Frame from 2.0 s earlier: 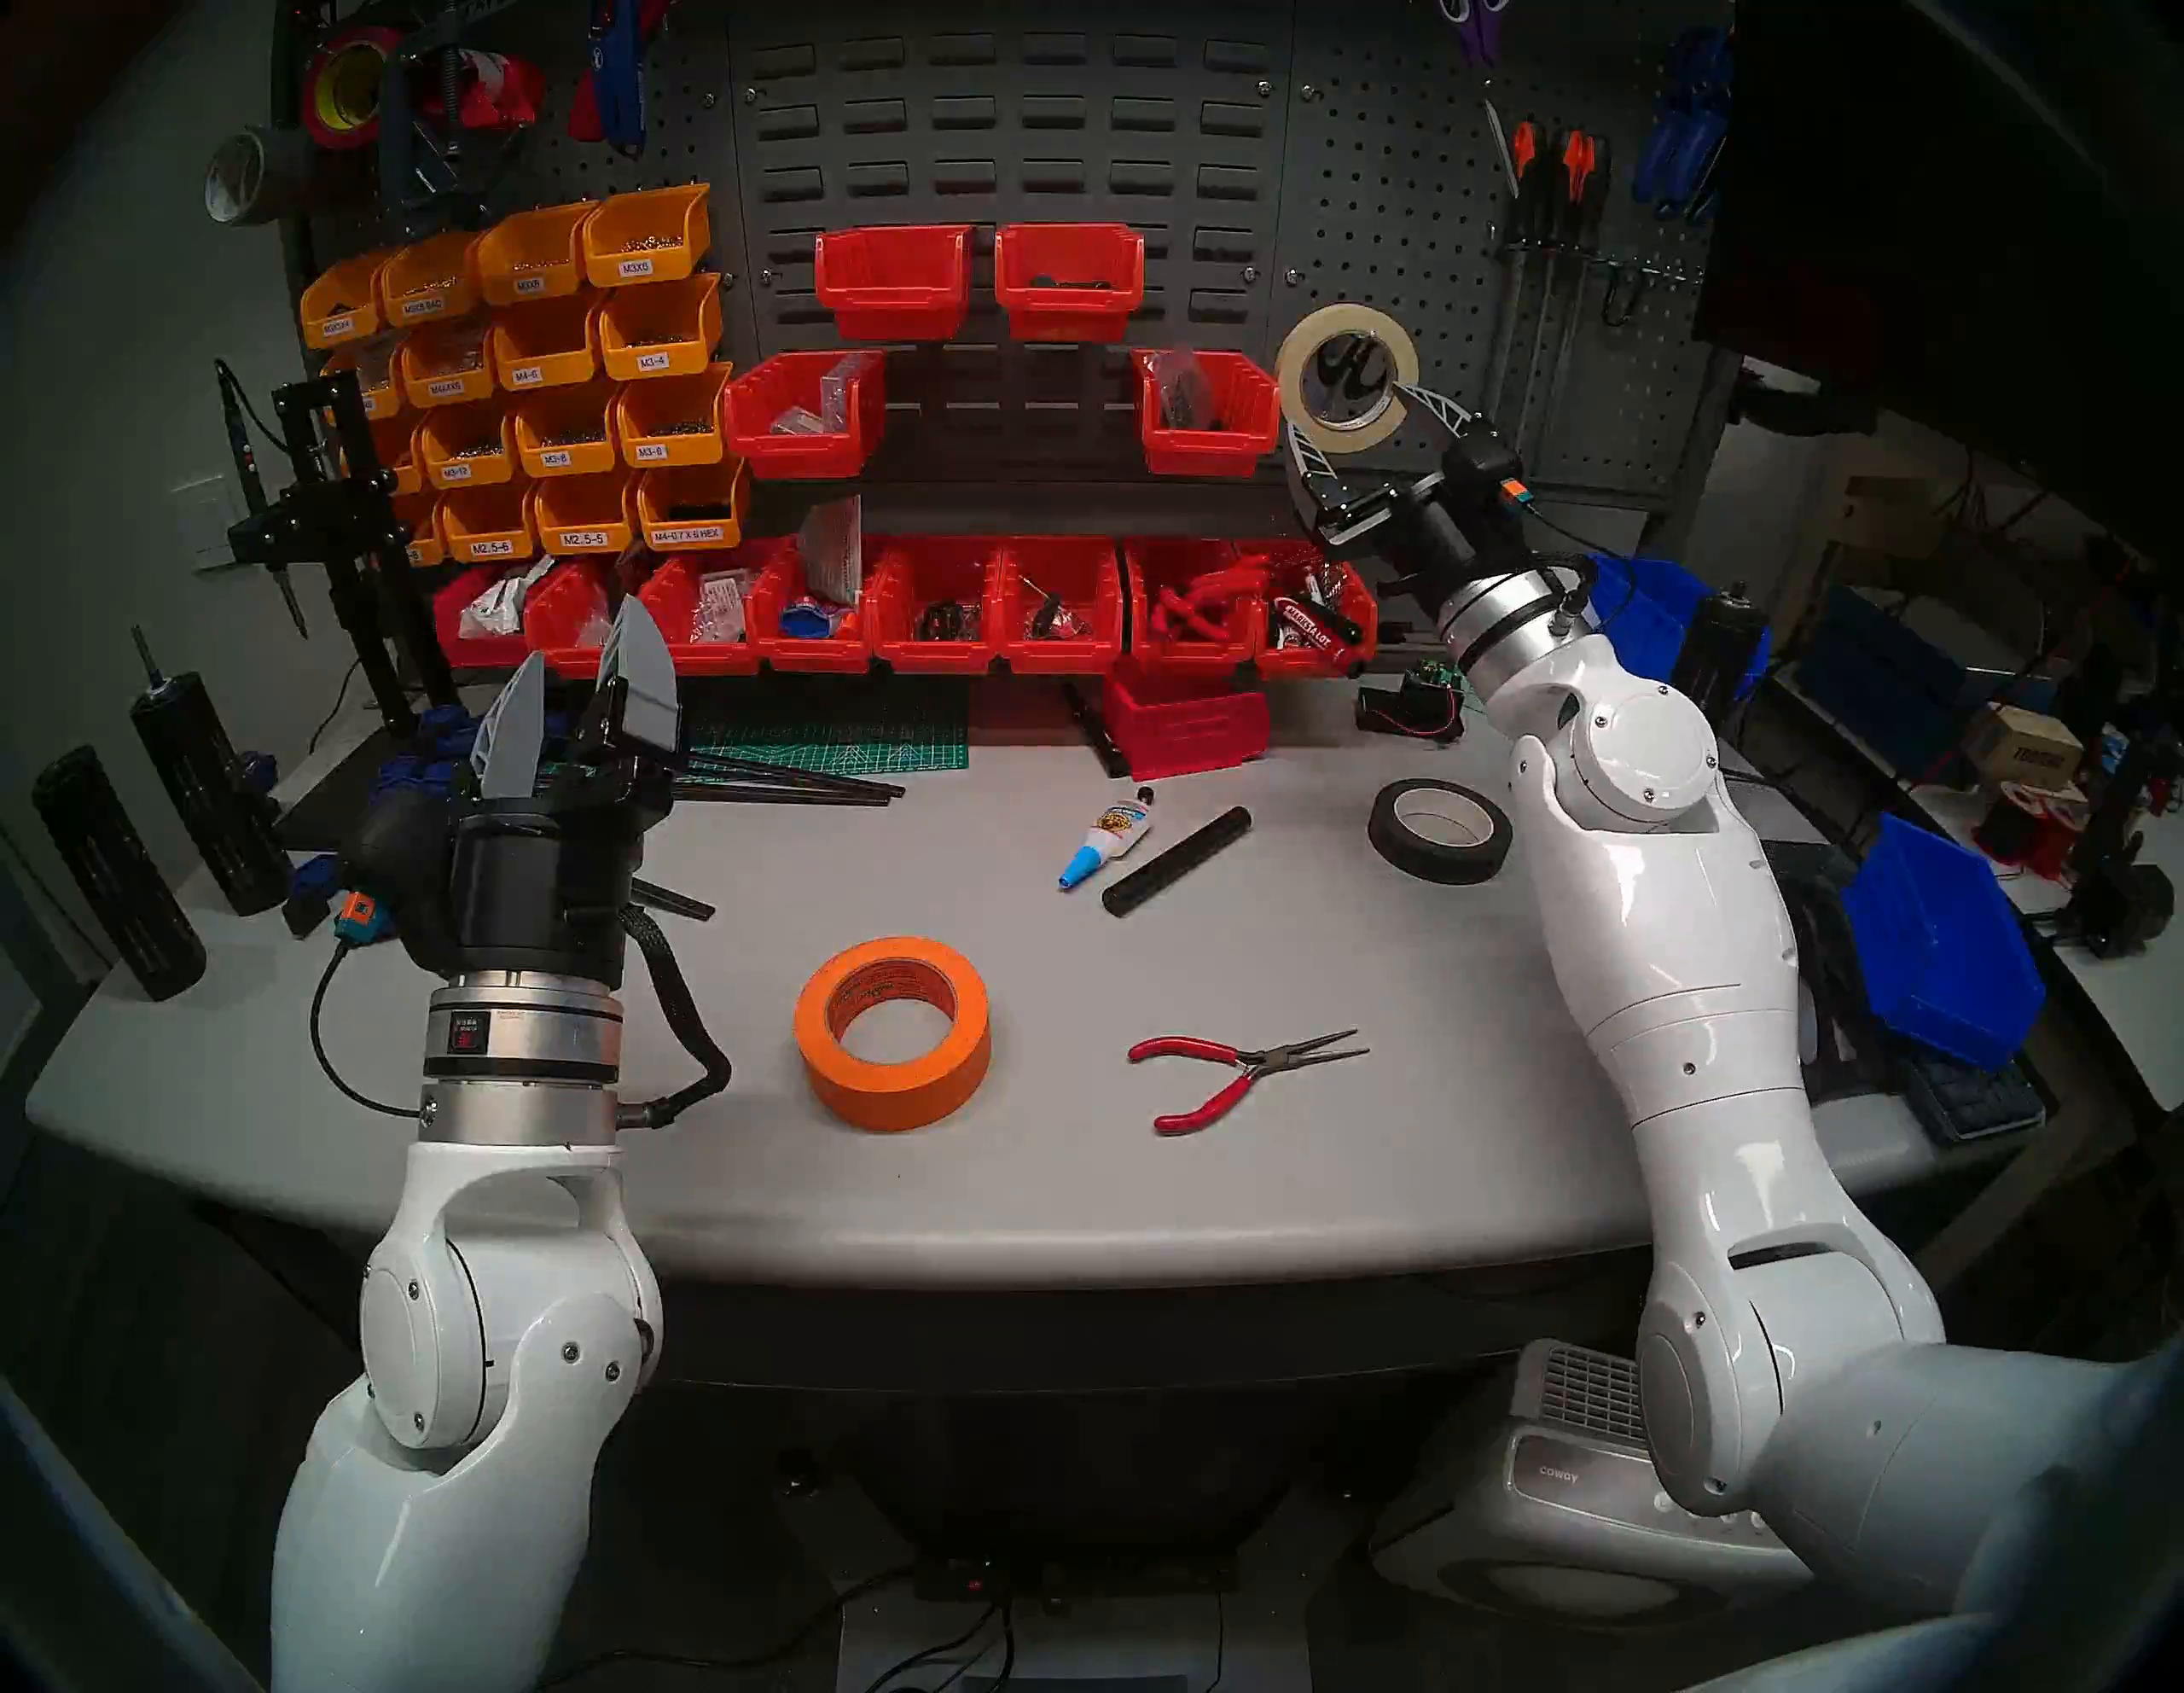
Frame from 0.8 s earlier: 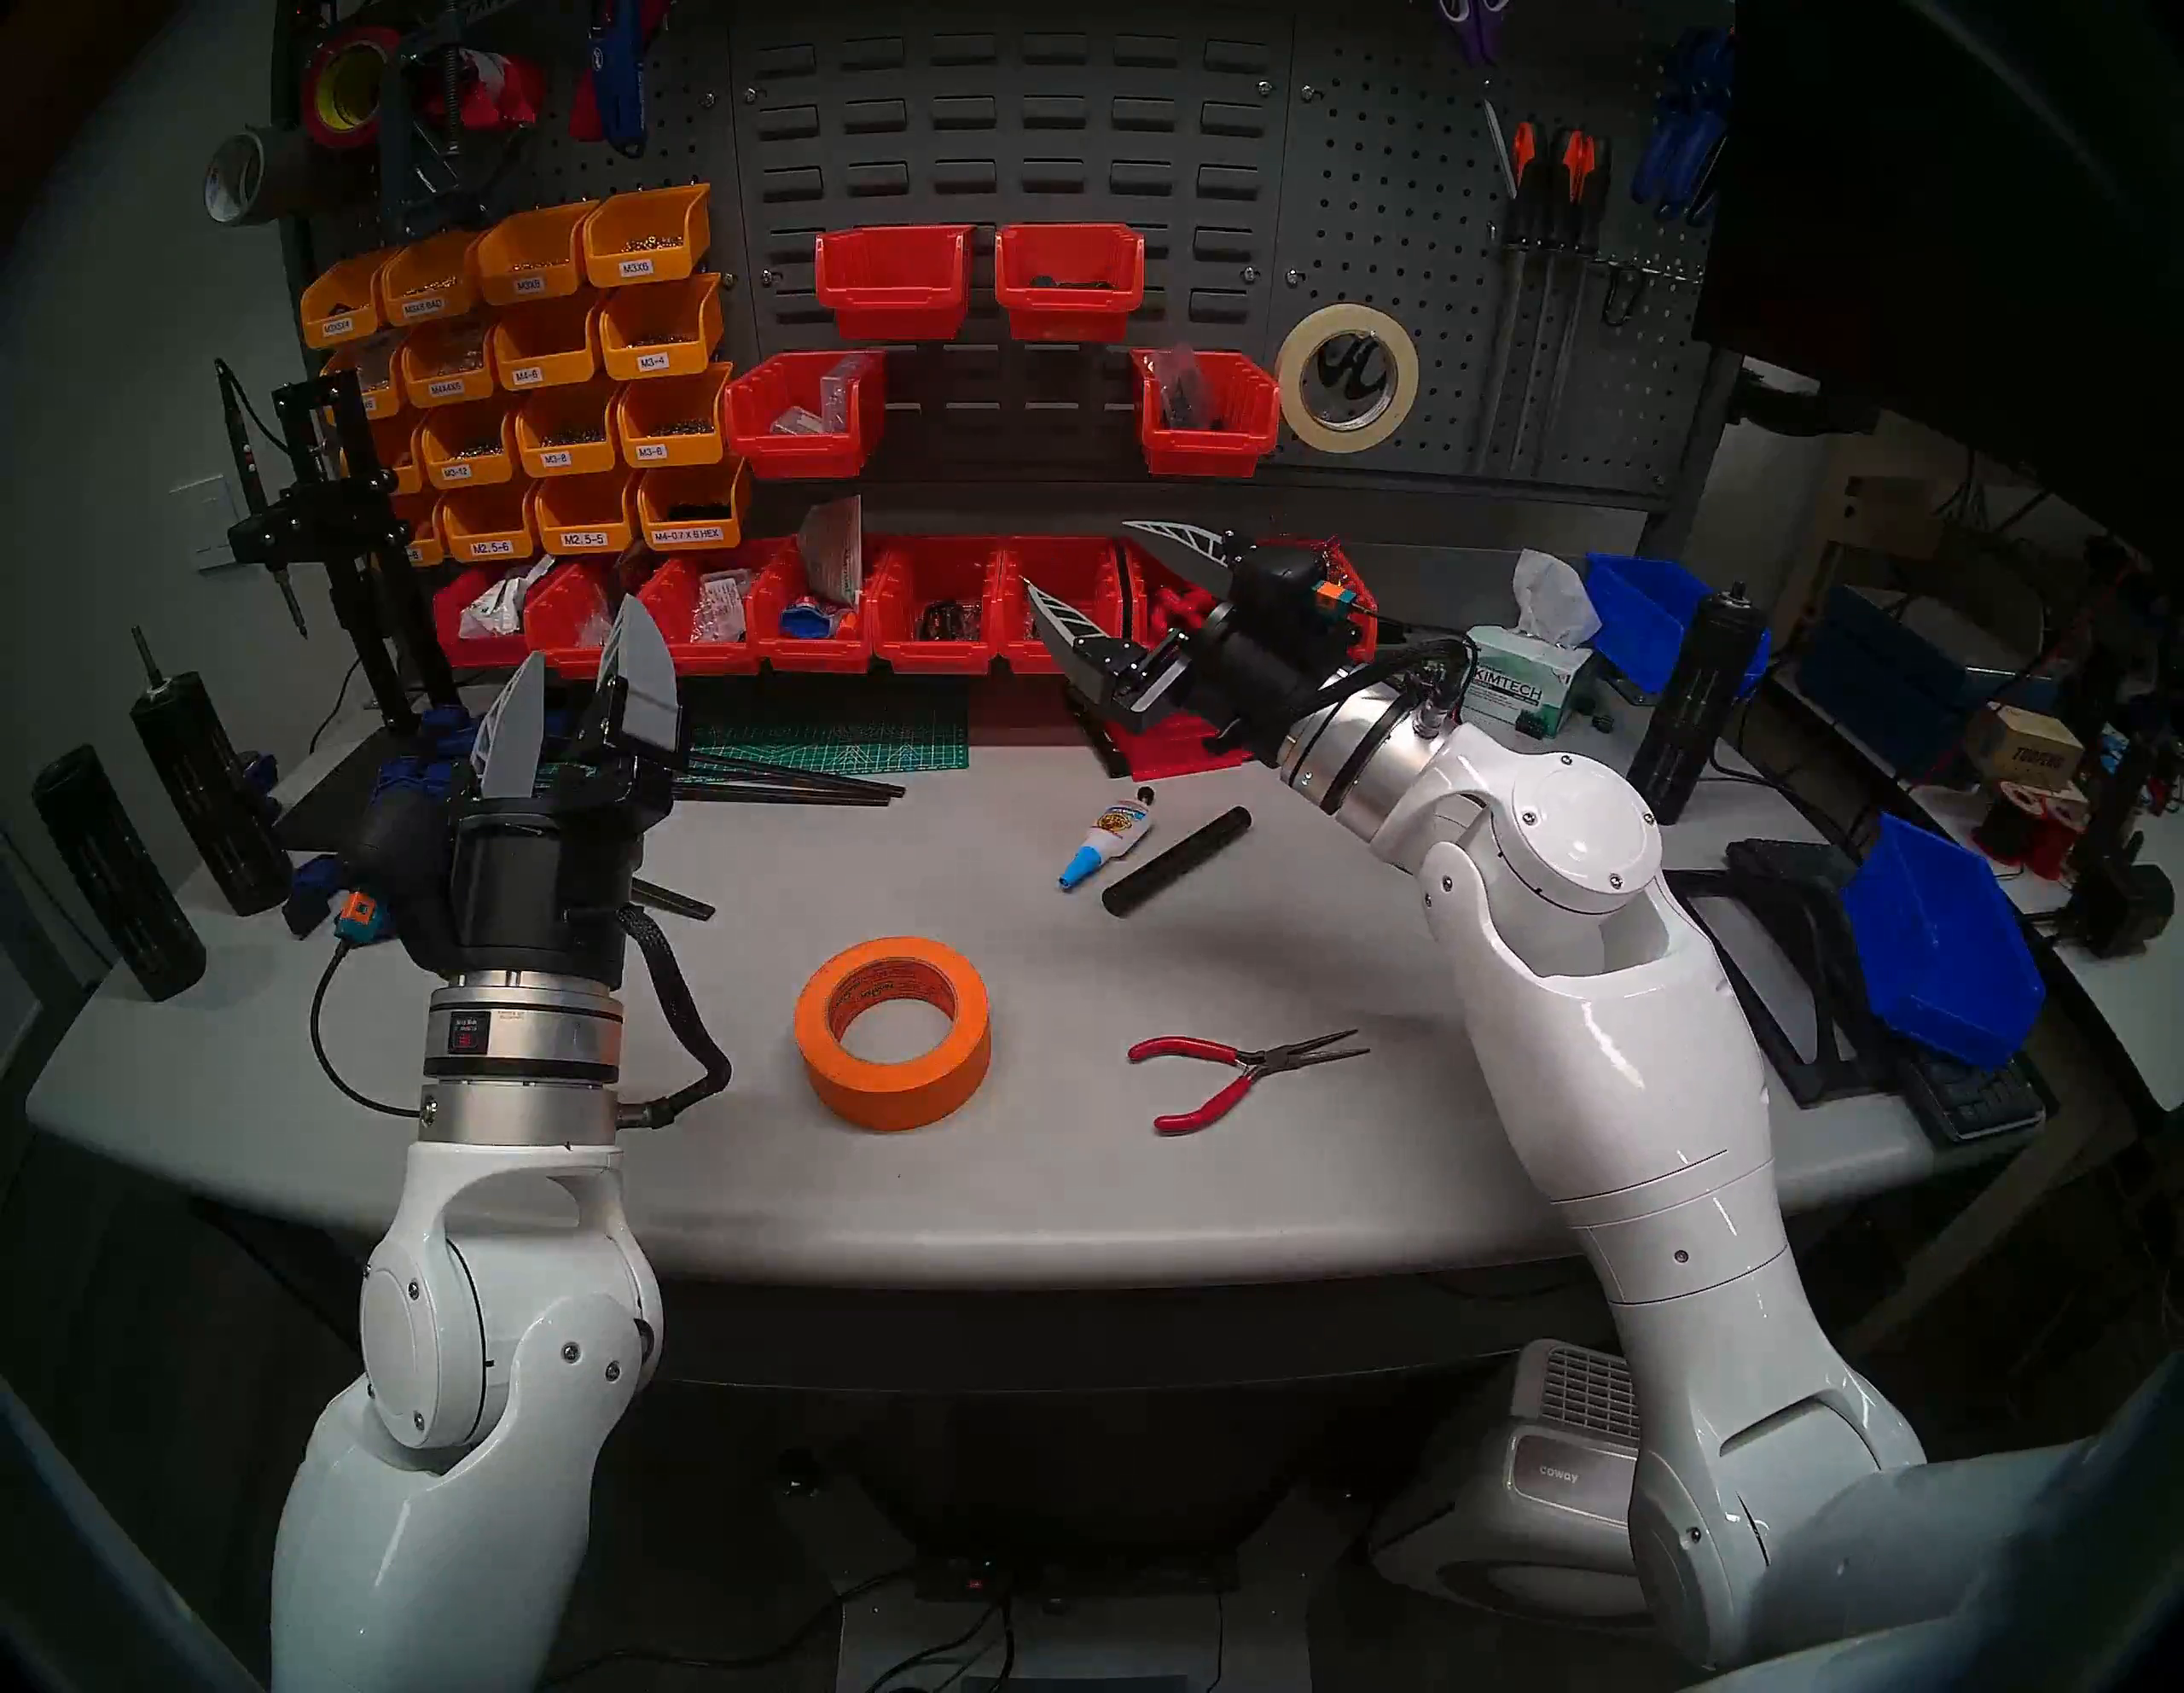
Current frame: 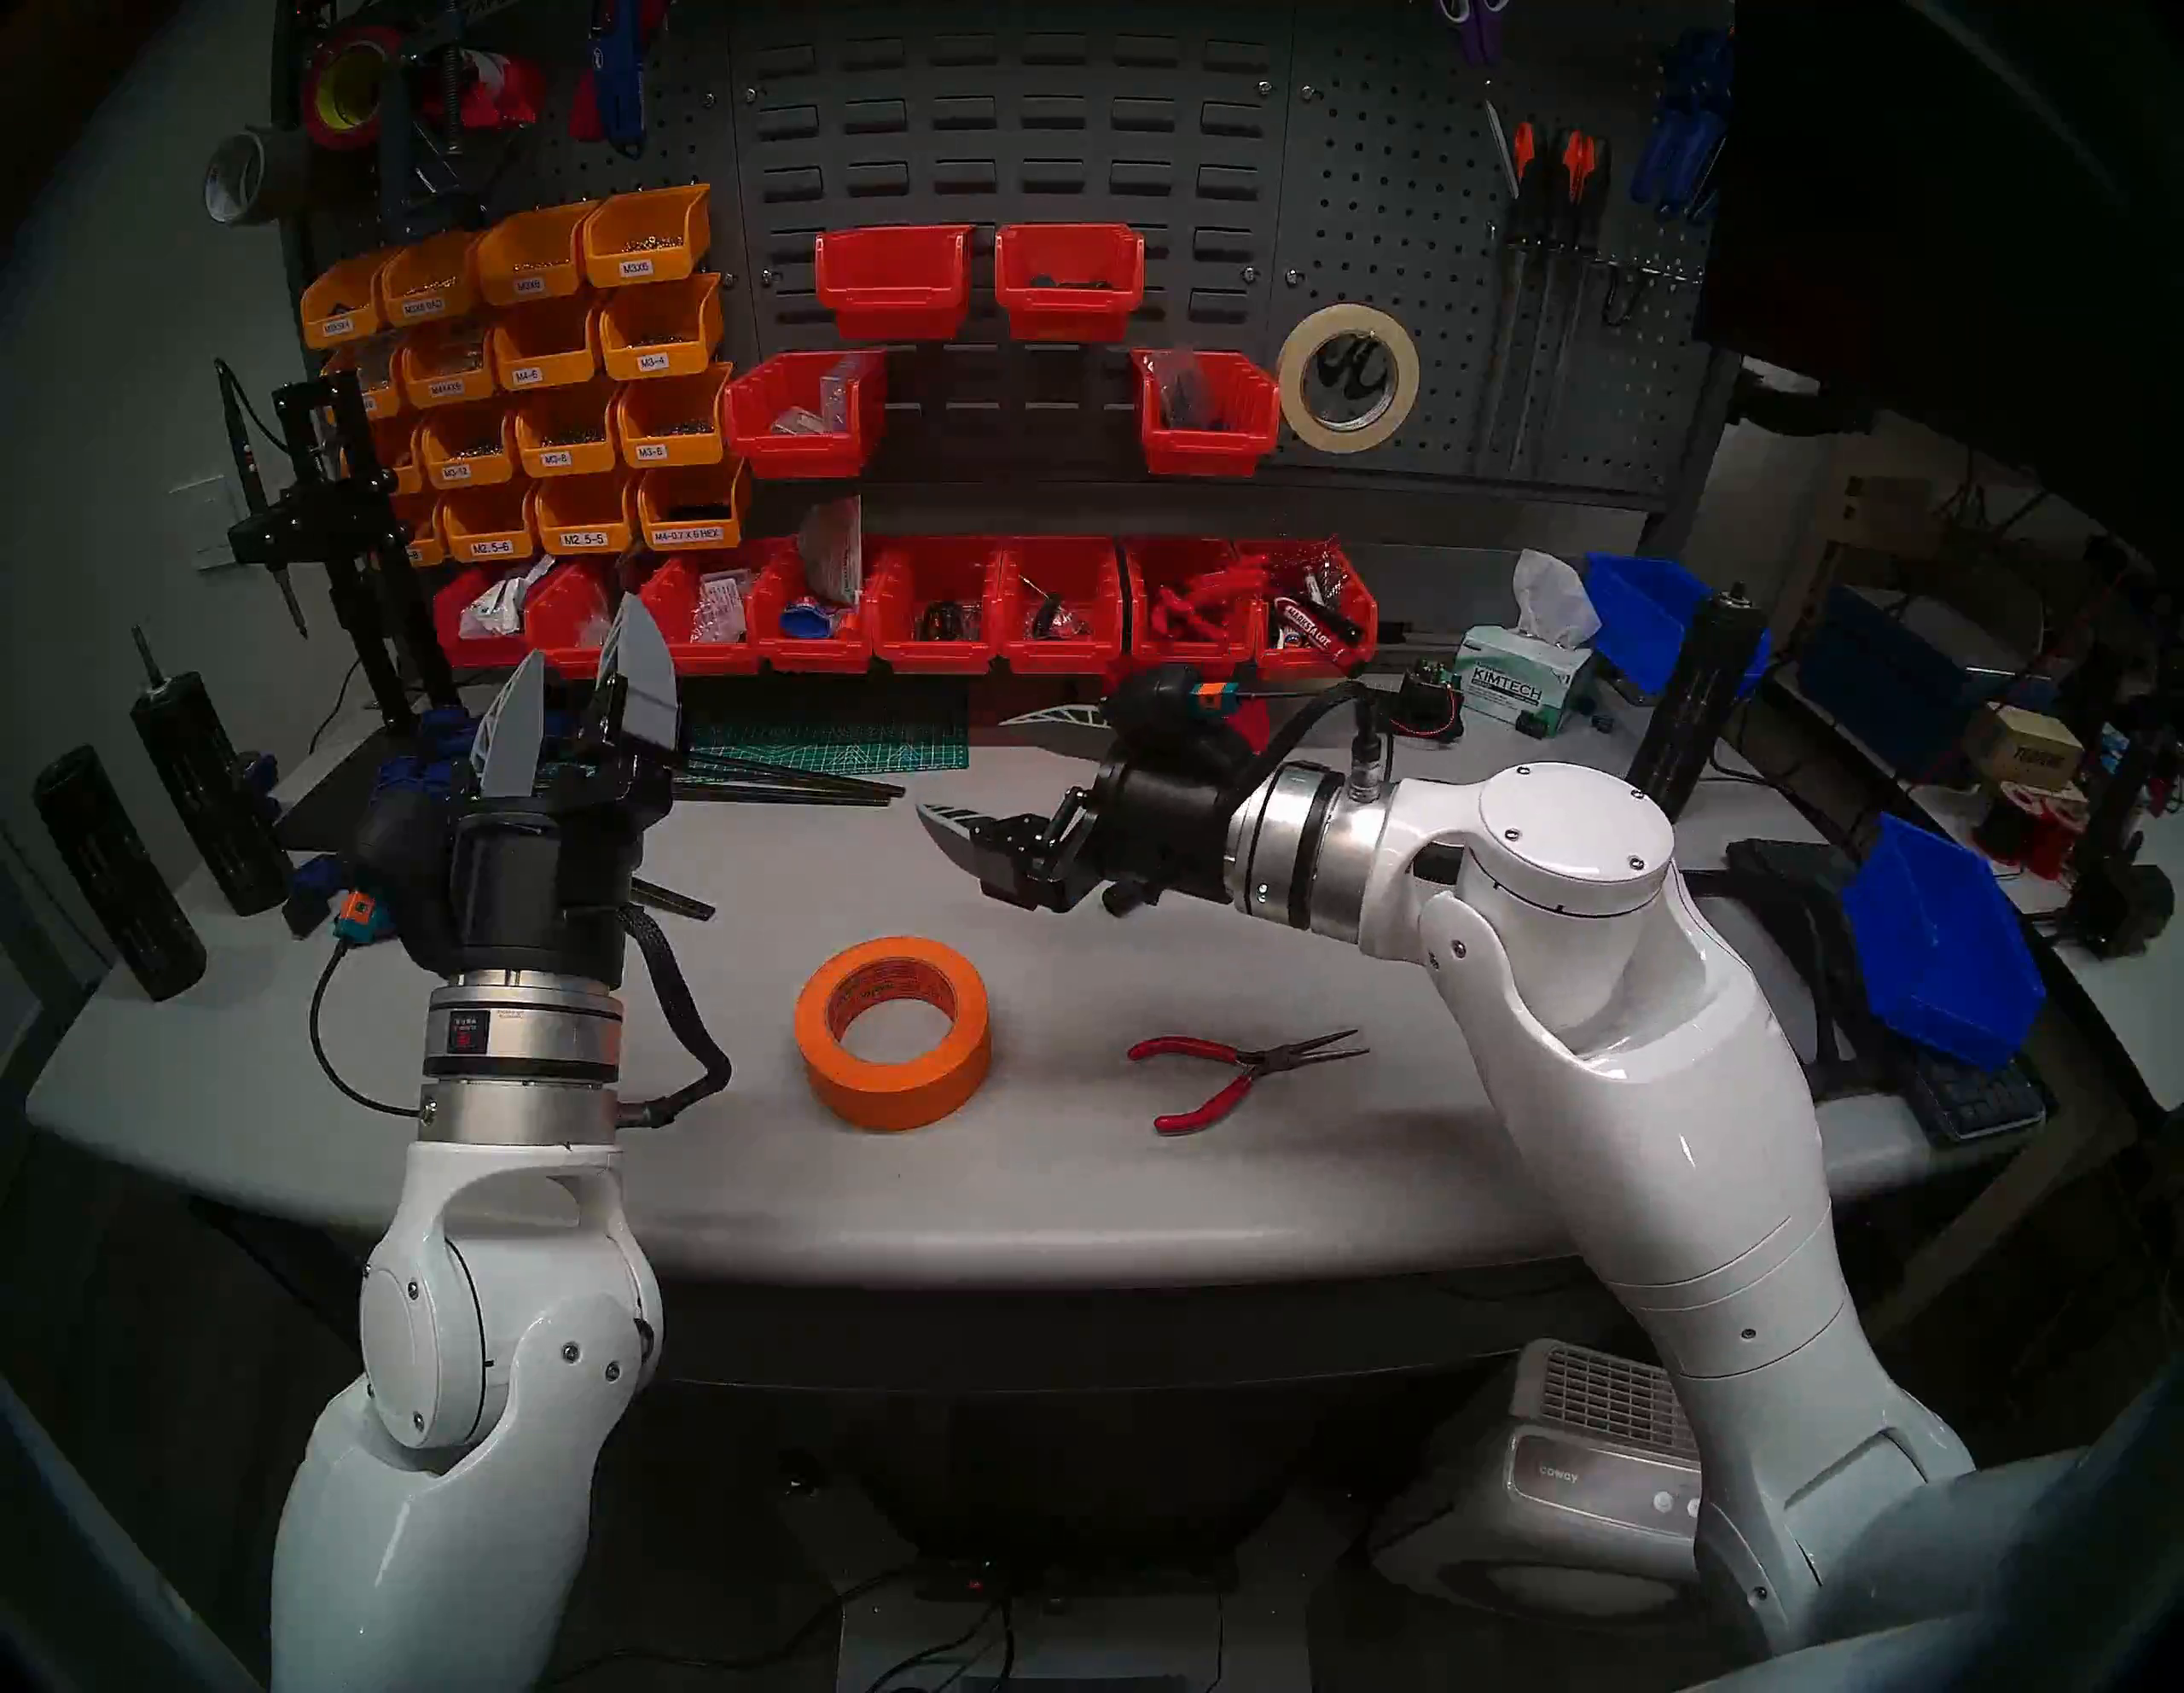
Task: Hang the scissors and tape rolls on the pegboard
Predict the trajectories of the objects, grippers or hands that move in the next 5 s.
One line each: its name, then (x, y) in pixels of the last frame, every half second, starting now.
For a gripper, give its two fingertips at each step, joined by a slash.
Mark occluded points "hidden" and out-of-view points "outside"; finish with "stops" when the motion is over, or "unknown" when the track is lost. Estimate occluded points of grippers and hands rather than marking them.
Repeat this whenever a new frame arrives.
orange tape roll: (894, 1031) (894, 1031) (894, 1031) (897, 1031) (922, 1023) (932, 1021) (935, 1007) (938, 930) (1035, 801) (1155, 659) (1276, 517)
robot's right gripper: (1064, 741)/(990, 819) (1044, 873)/(976, 944) (1036, 907)/(974, 978) (1007, 915)/(953, 994) (1062, 881)/(1011, 961) (1059, 888)/(1009, 964) (997, 911)/(964, 967) (990, 874)/(983, 884) (1047, 717)/(1040, 726) (1206, 551)/(1196, 559) (1393, 466)/(1380, 471)

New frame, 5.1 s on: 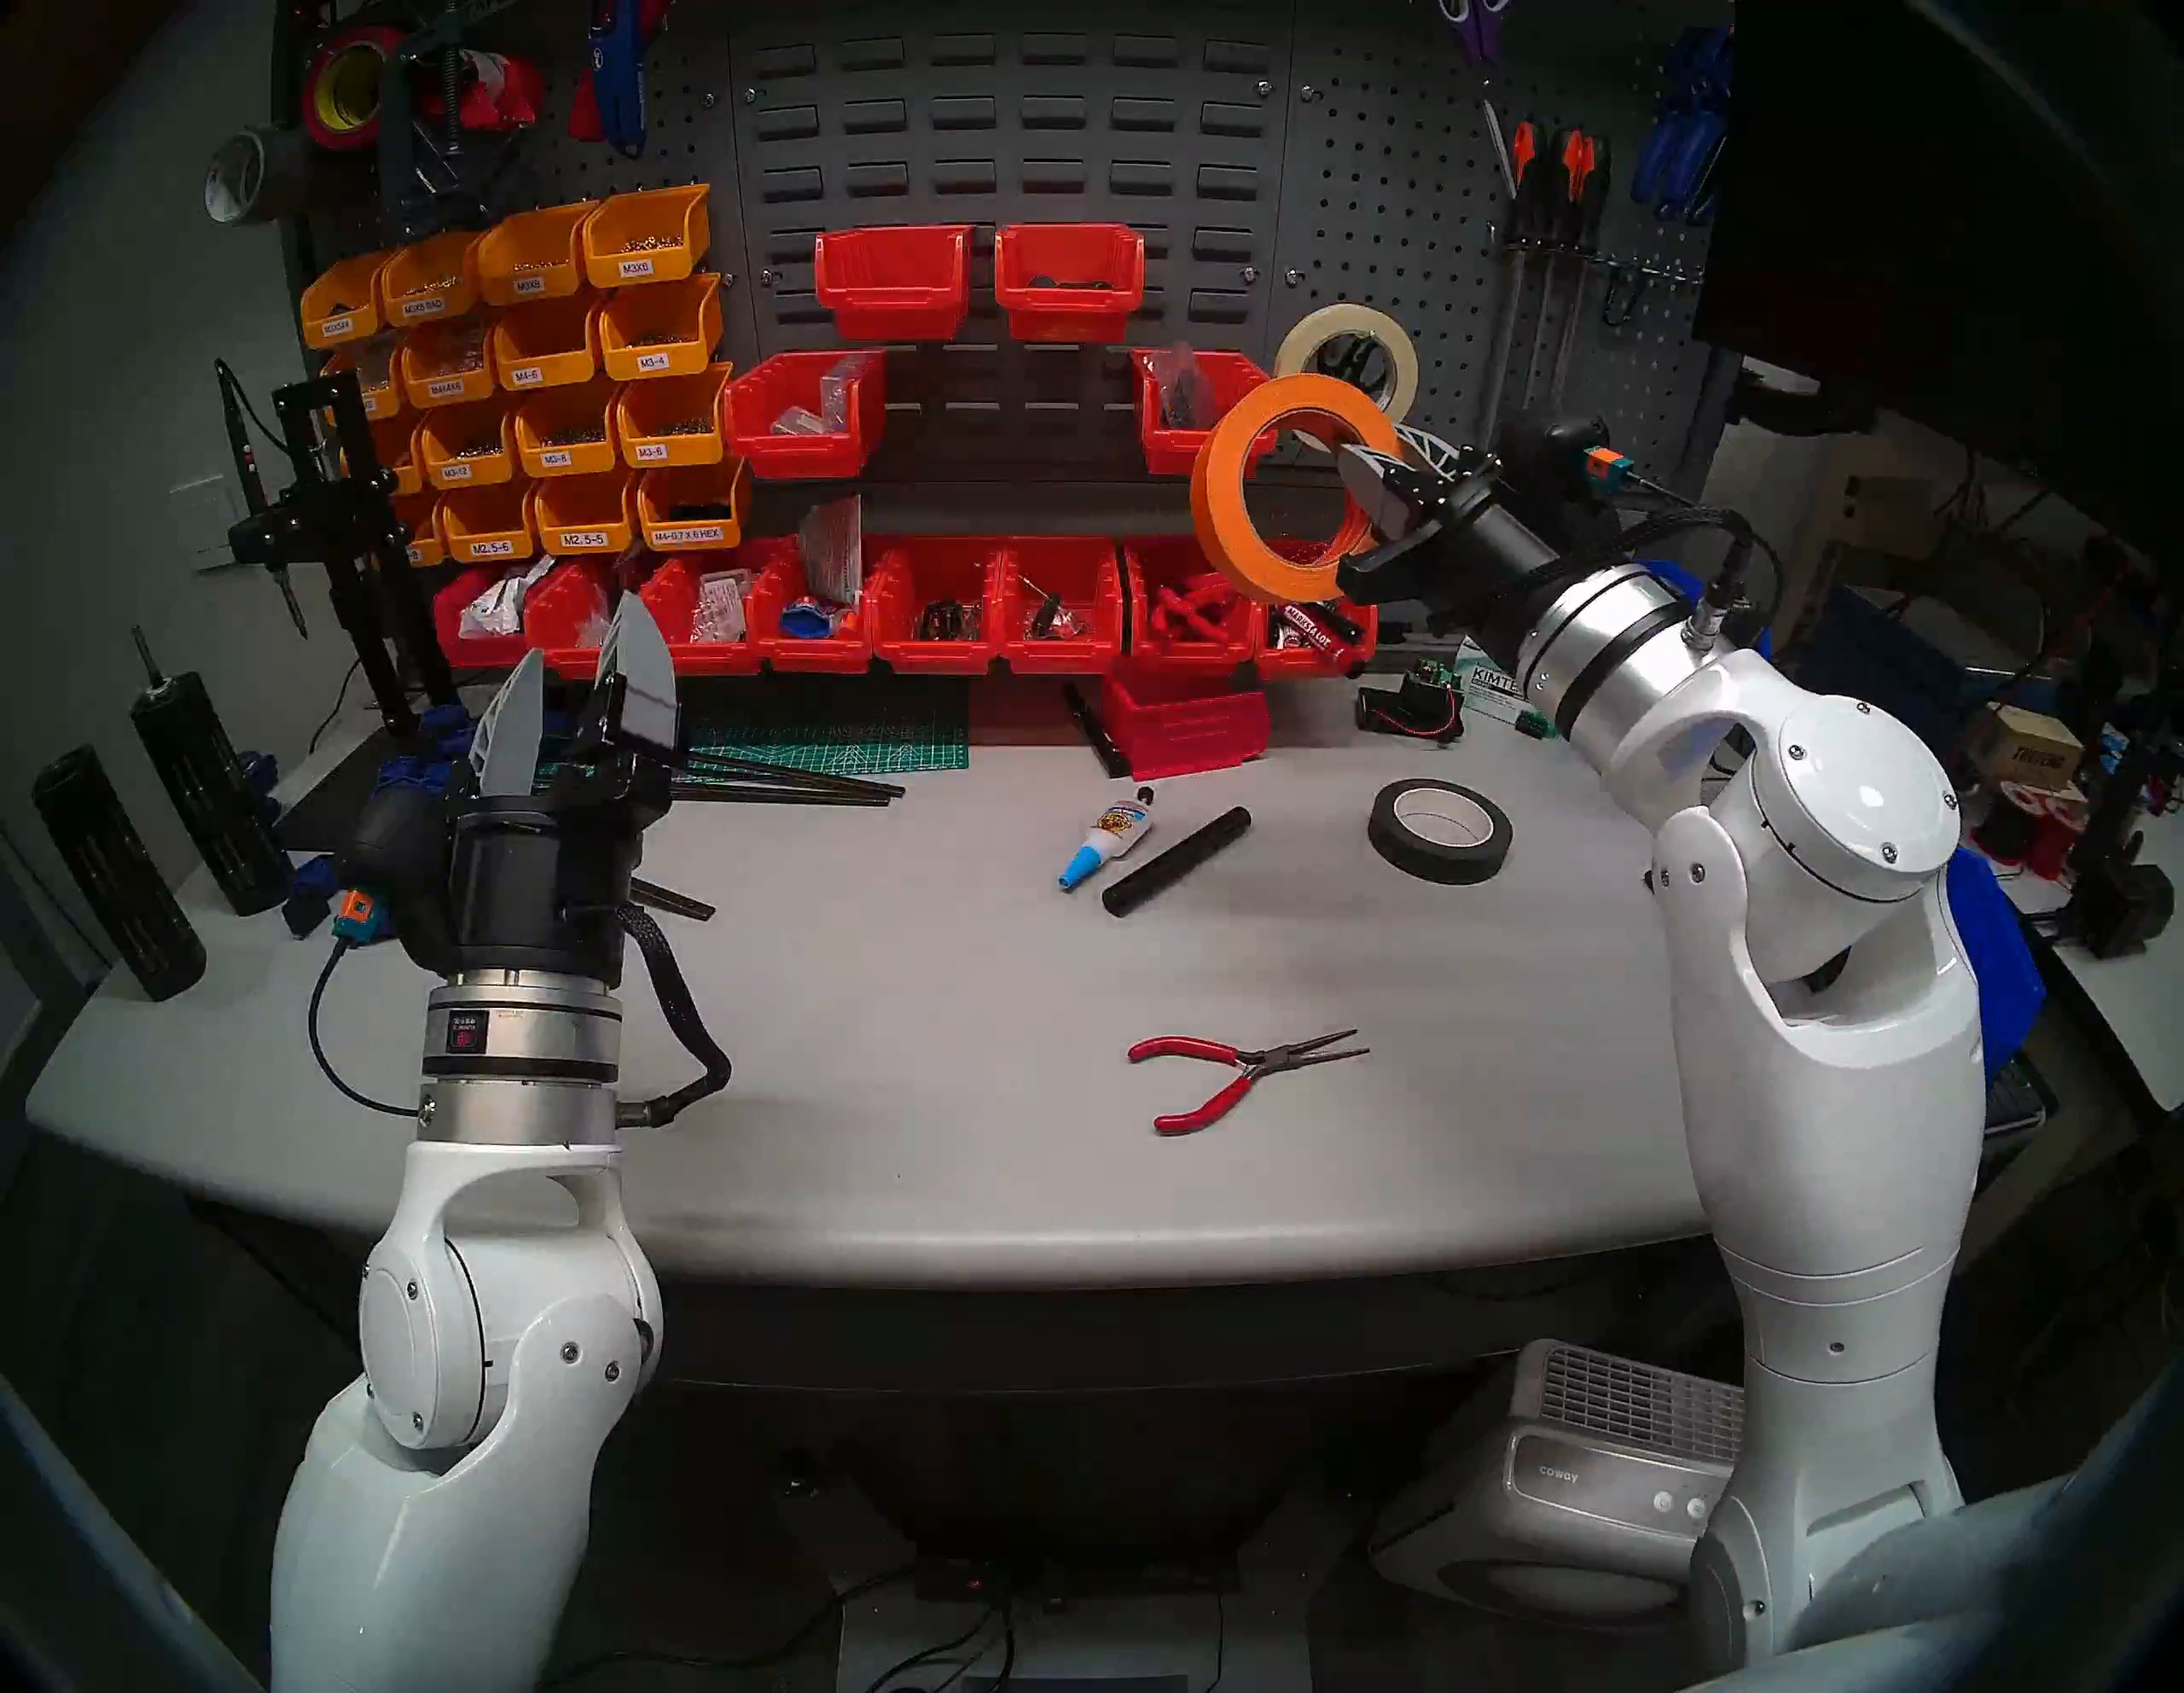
orange tape roll: (1300, 488) (1335, 475) (1371, 461) (1403, 444) (1421, 413) (1440, 382) (1428, 363) (1409, 348) (1375, 345) (1389, 352) (1386, 369)
robot's right gripper: (1413, 475)/(1399, 479) (1426, 498)/(1411, 502) (1483, 491)/(1470, 493) (1507, 456)/(1494, 457) (1526, 408)/(1513, 409) (1542, 382)/(1529, 382) (1519, 379)/(1508, 378) (1502, 361)/(1491, 359) (1463, 355)/(1452, 354) (1474, 355)/(1464, 355) (1466, 375)/(1457, 374)

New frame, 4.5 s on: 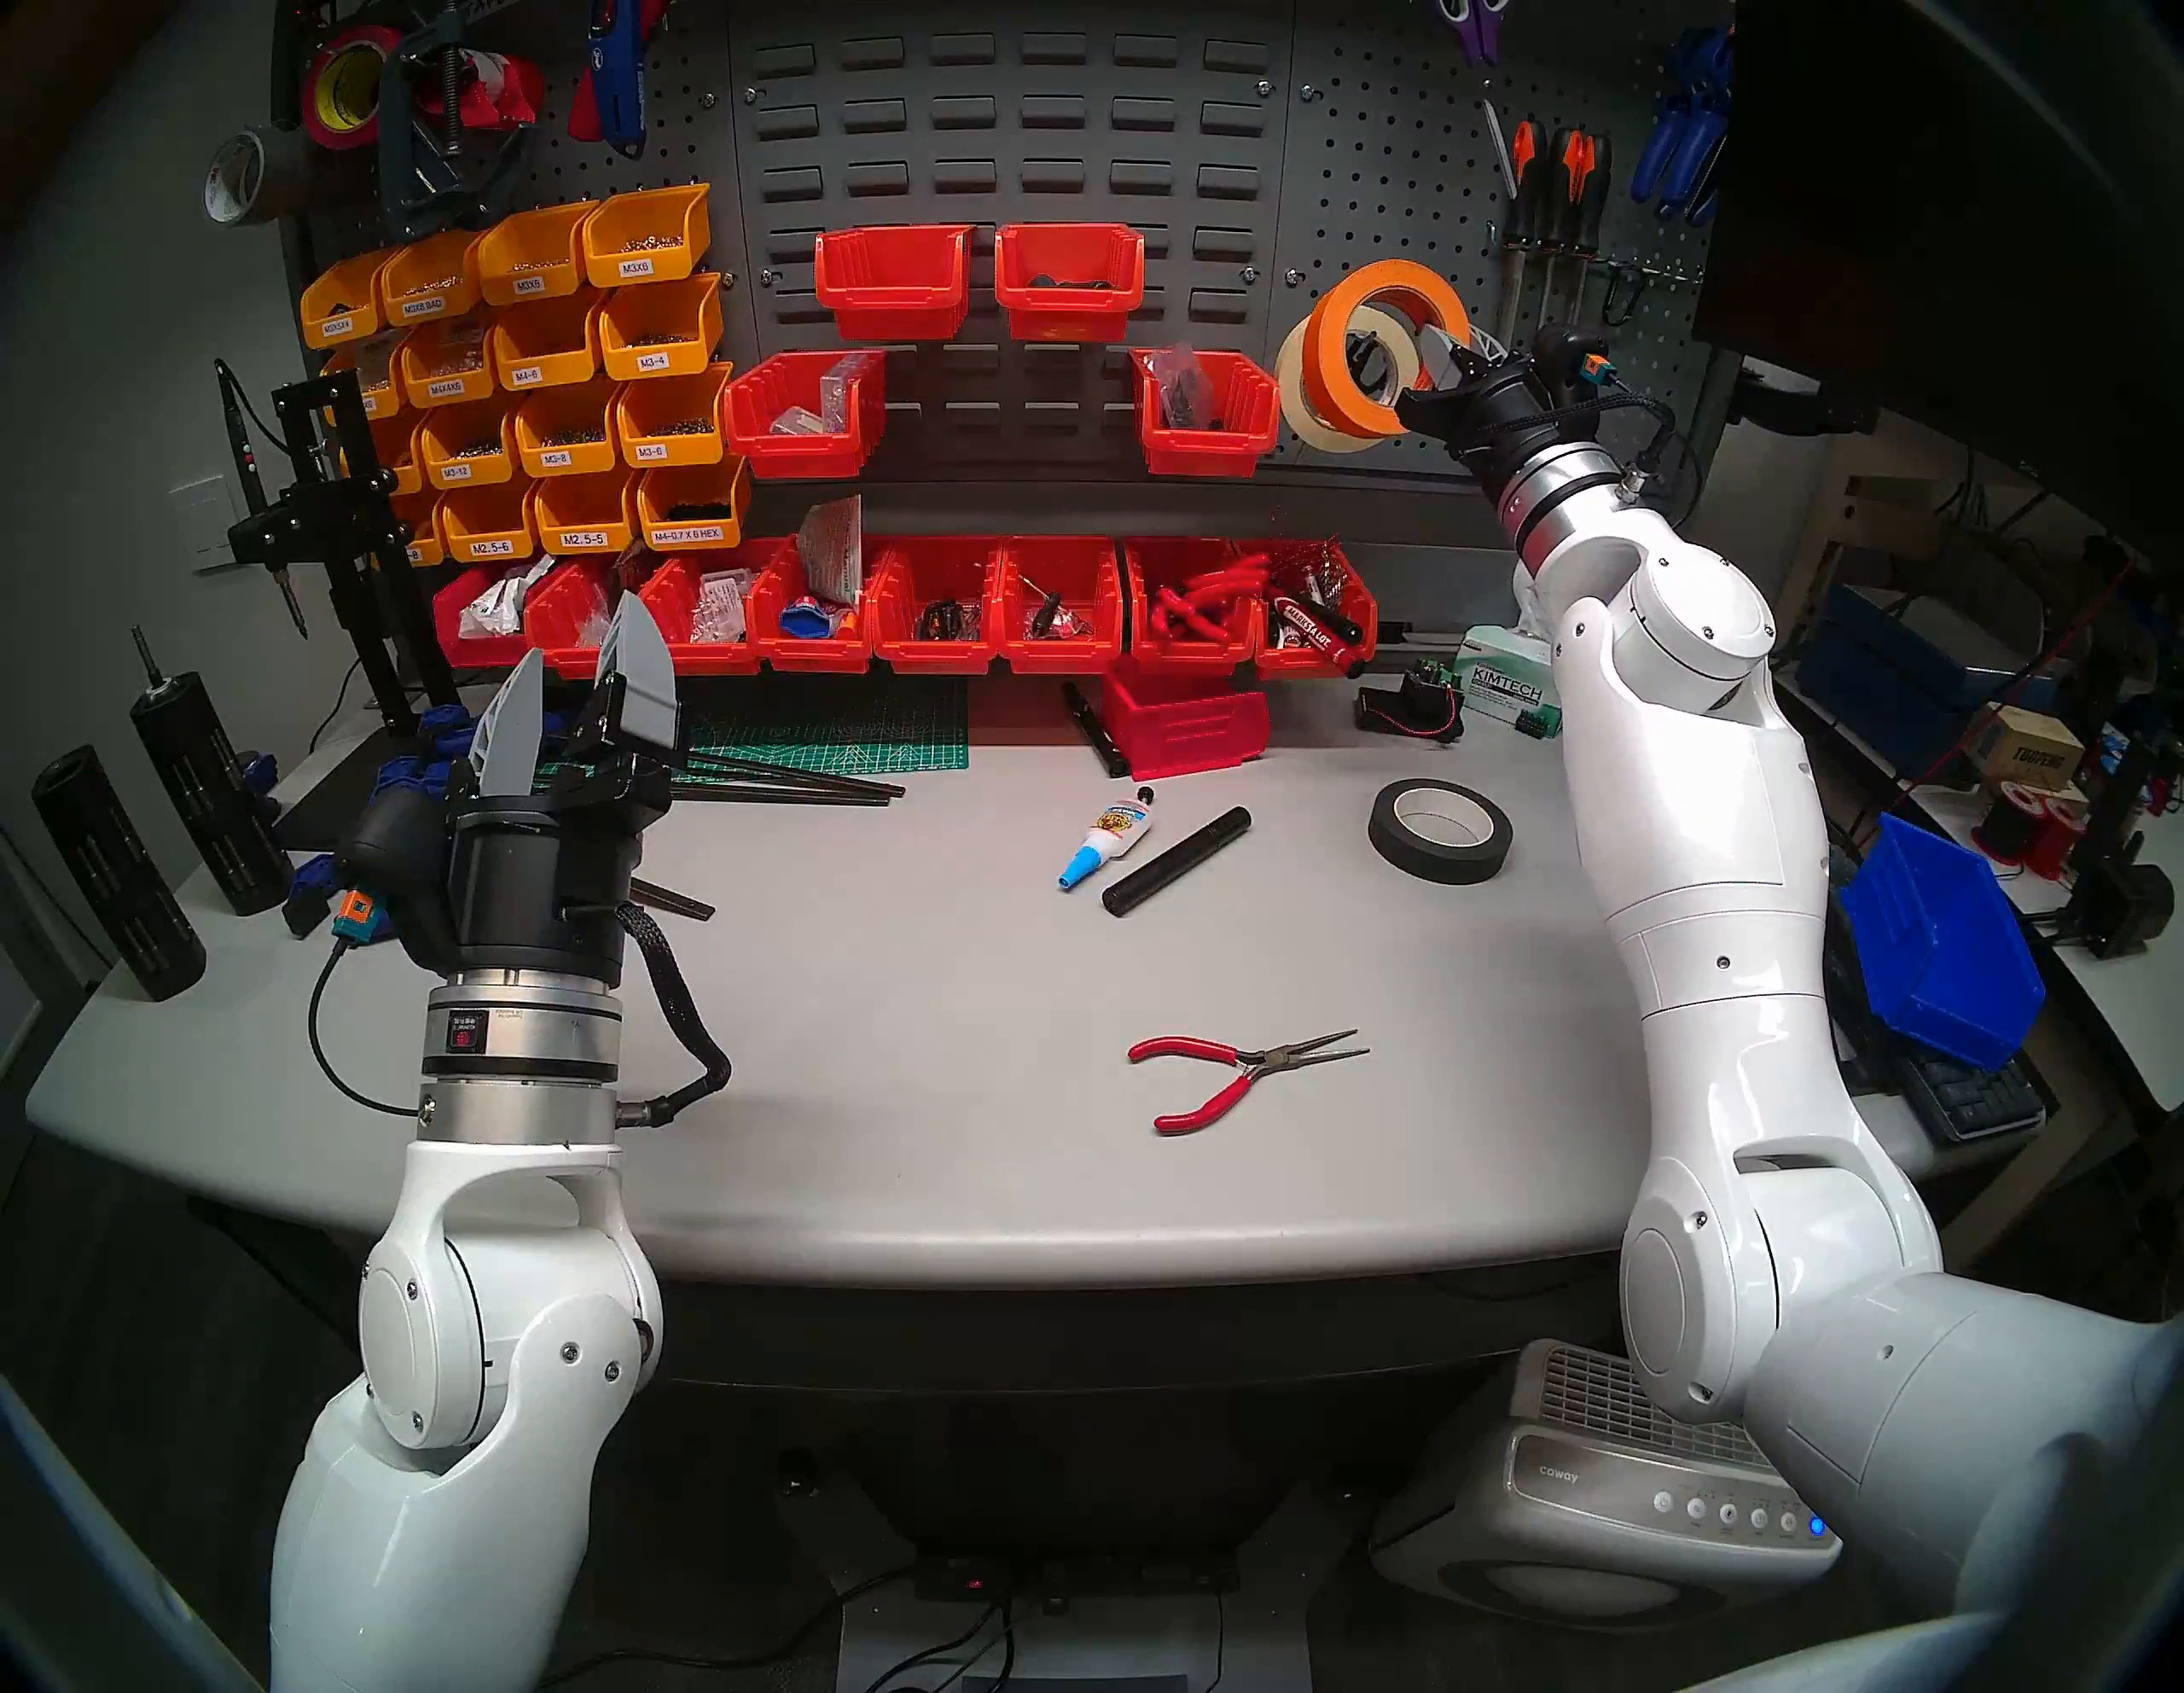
orange tape roll: (1389, 352) (1386, 369) (1379, 376) (1355, 372) stops
robot's right gripper: (1474, 355)/(1464, 355) (1466, 375)/(1457, 374) (1458, 381)/(1449, 381) (1432, 379)/(1422, 379) (1432, 373)/(1424, 373) (1492, 363)/(1393, 371) (1513, 395)/(1413, 407) (1494, 413)/(1392, 430) (1425, 446)/(1320, 468) (1366, 504)/(1256, 531) (1367, 576)/(1250, 599)

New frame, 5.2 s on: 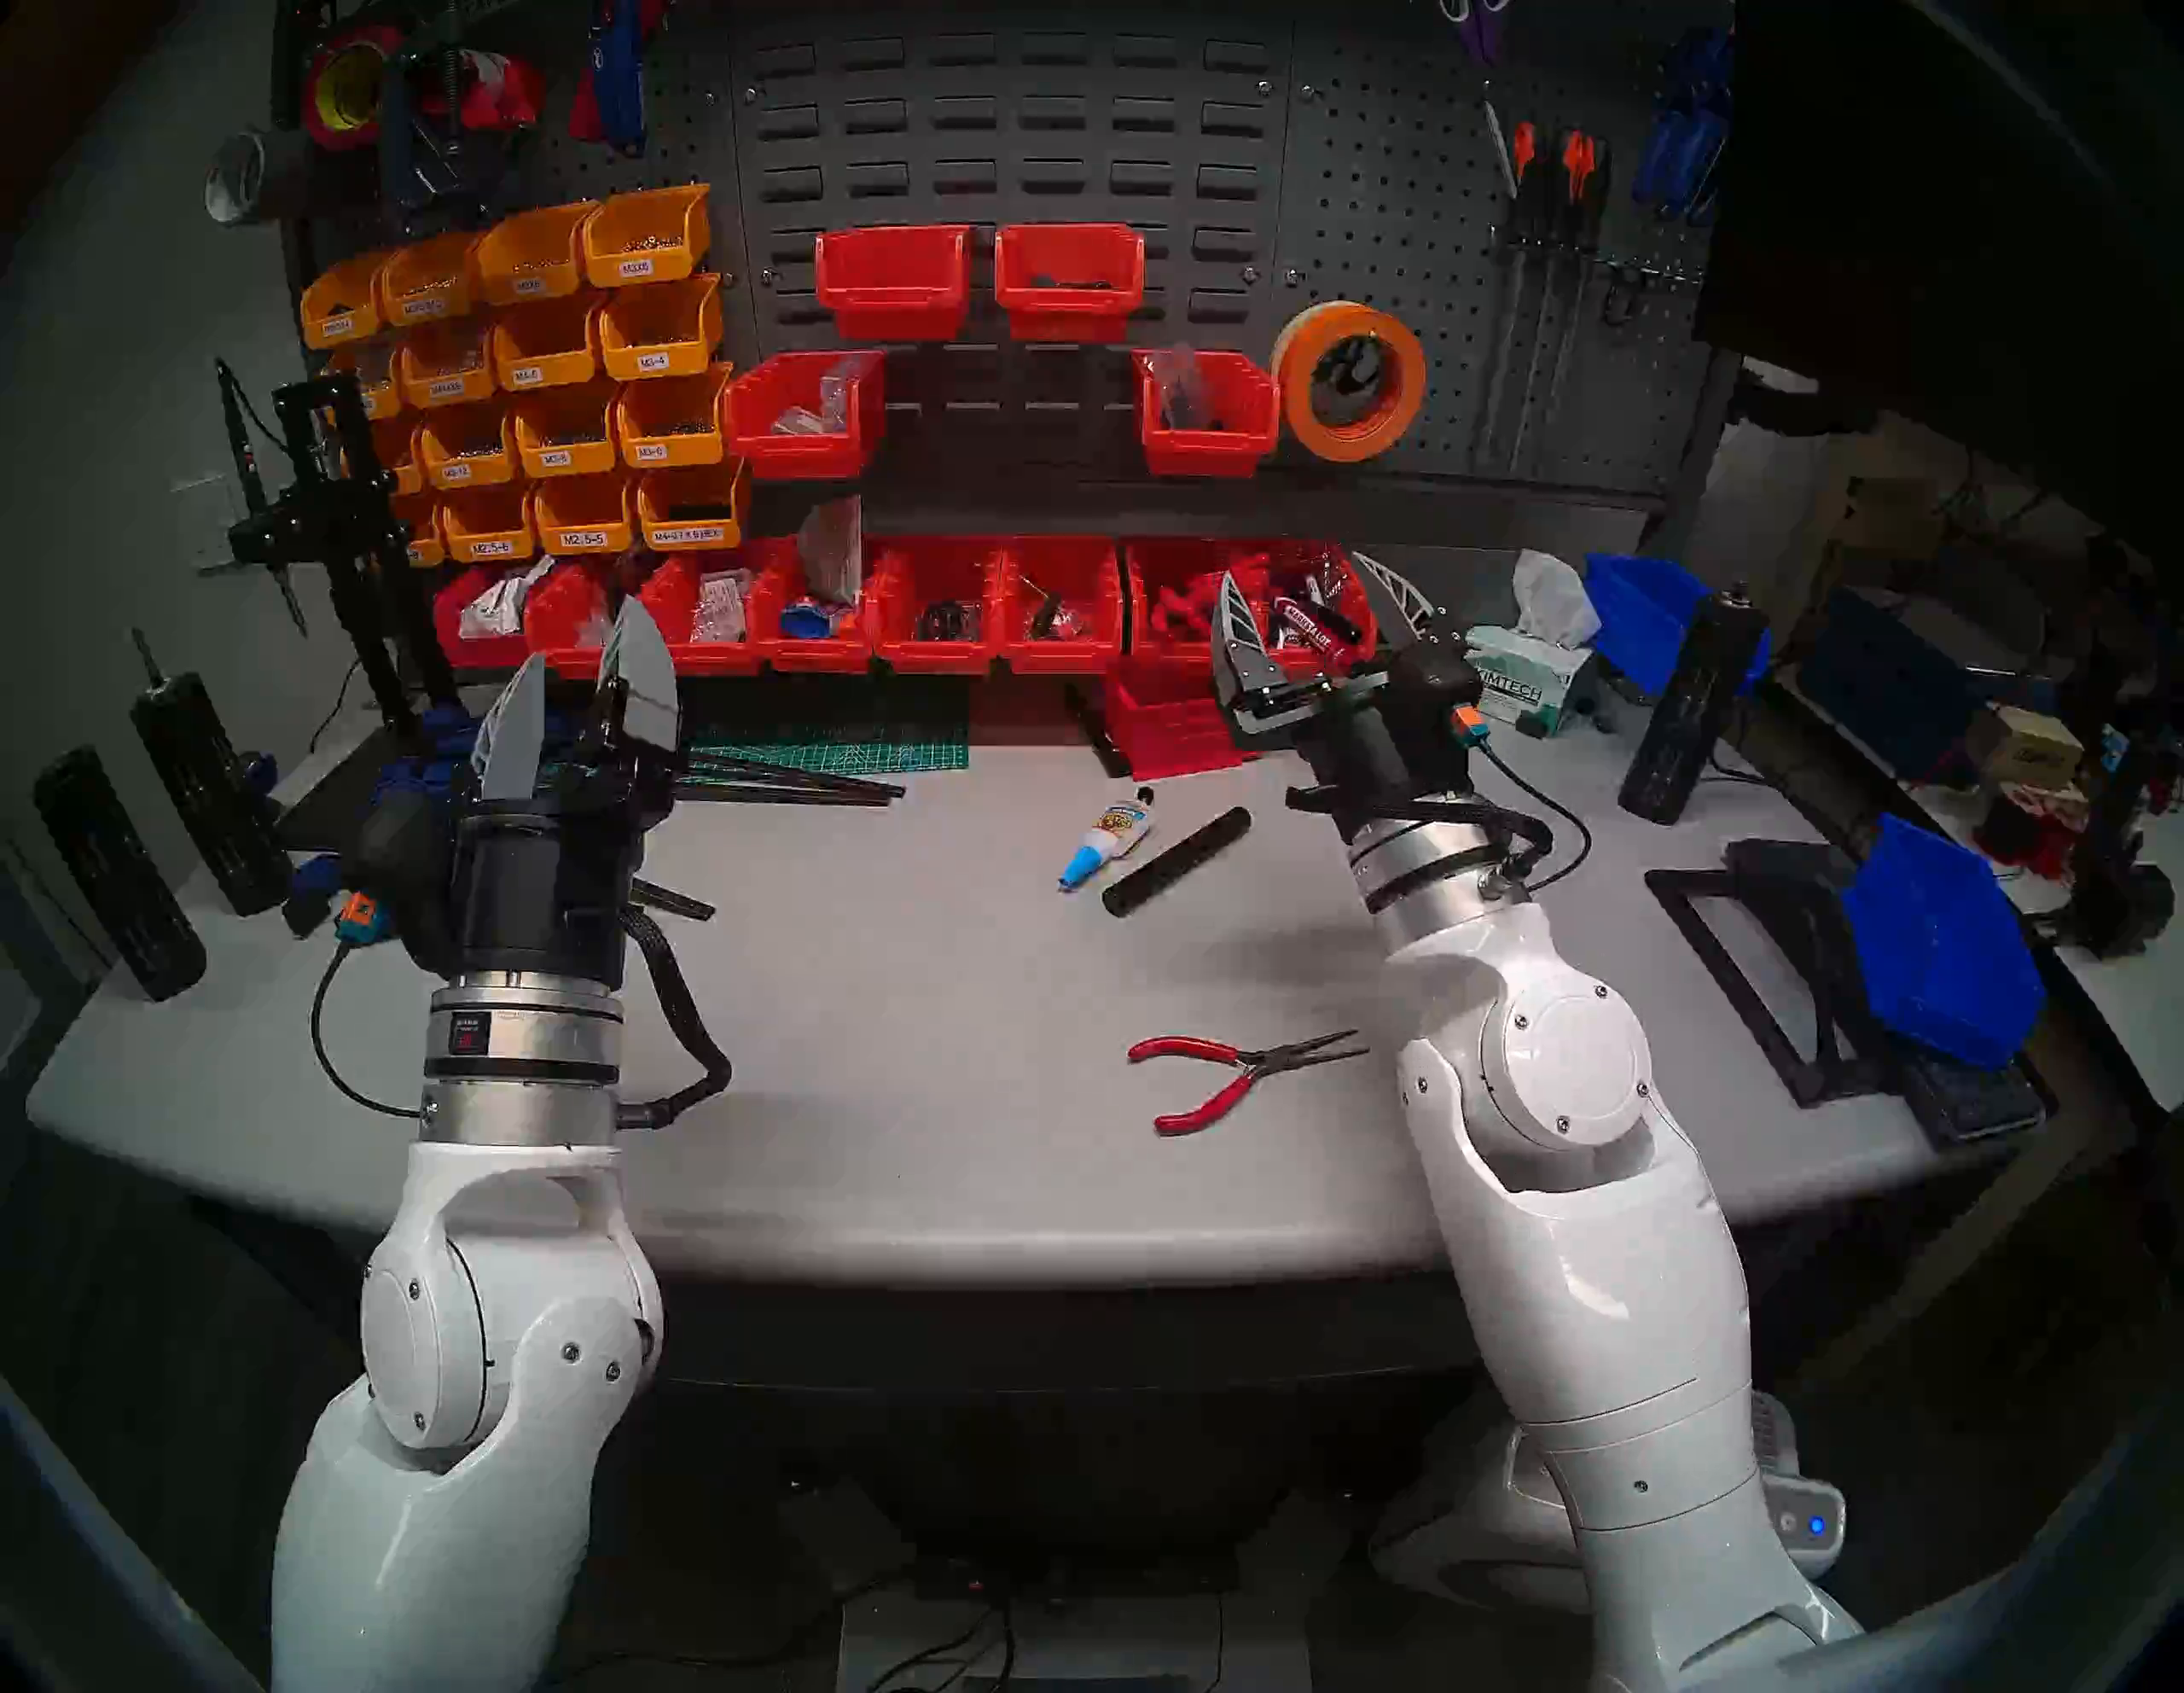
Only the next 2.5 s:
robot's right gripper: (1375, 612)/(1256, 632) (1402, 696)/(1279, 710) (1397, 734)/(1272, 745) stops

